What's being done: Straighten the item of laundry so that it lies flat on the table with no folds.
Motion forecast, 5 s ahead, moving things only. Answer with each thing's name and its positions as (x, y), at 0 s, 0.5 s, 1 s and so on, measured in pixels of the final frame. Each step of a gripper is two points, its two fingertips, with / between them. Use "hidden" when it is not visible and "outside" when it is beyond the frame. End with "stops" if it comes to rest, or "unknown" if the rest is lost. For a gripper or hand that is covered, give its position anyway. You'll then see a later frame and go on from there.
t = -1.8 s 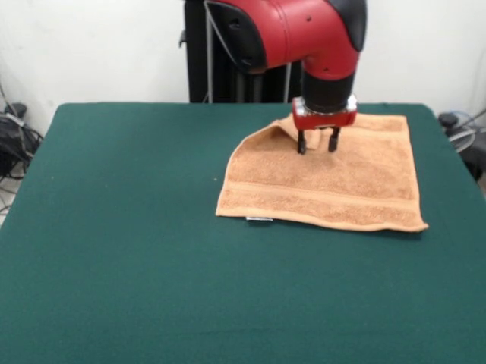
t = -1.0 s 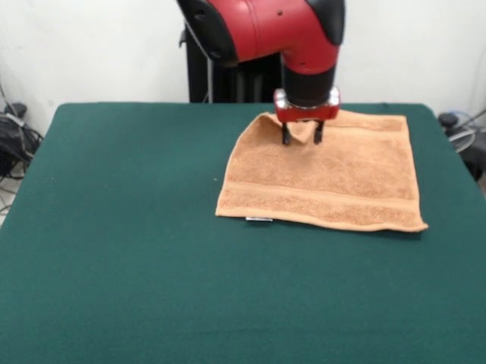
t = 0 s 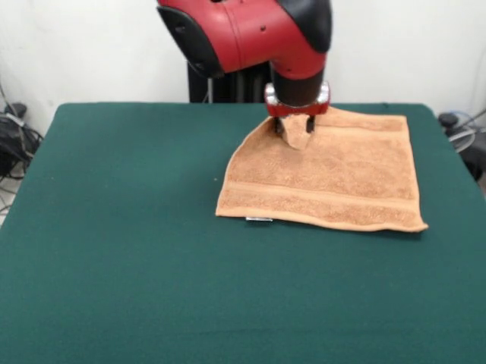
gripper: (305, 129)/(282, 130) (314, 124)/(292, 126) (317, 102)/(293, 103) (316, 98)/(291, 100) (323, 101)/(299, 103) (343, 109)/(319, 112) (354, 129)/(330, 133) (343, 141)/(320, 146) (306, 134)/(283, 137) (264, 92)/(242, 94) (265, 70)/(245, 75)

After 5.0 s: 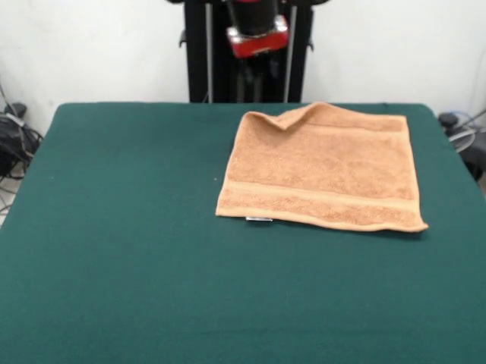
gripper: (272, 73)/(252, 78) (345, 73)/(327, 82) (308, 60)/(288, 65) (311, 61)/(292, 65) (341, 77)/(321, 83) (338, 99)/(318, 103) (336, 105)/(317, 110) (336, 104)/(317, 109) (331, 92)/(310, 96) (332, 77)/(311, 80) (338, 82)/(316, 85)

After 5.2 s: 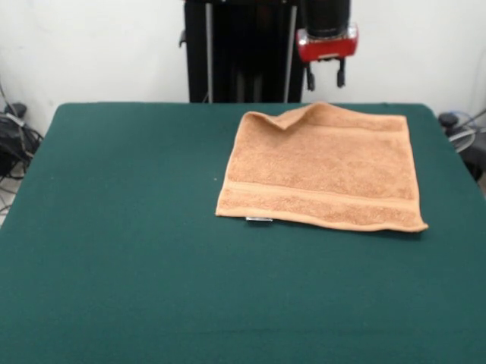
gripper: (339, 84)/(317, 87) (342, 96)/(321, 99) (345, 103)/(323, 106) (348, 105)/(326, 108) (360, 105)/(337, 107) (367, 111)/(345, 115) (361, 115)/(340, 120) (353, 114)/(333, 119) (345, 112)/(324, 118) (339, 110)/(318, 116) (339, 109)/(317, 115)

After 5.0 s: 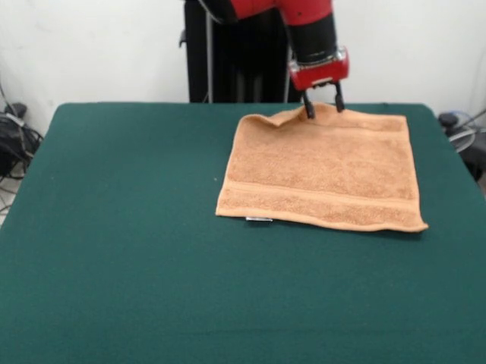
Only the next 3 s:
gripper: (340, 109)/(319, 115) (338, 95)/(317, 100) (320, 88)/(300, 93) (314, 87)/(294, 91) (325, 65)/(303, 66) (339, 73)/(316, 74) (381, 125)/(357, 128)

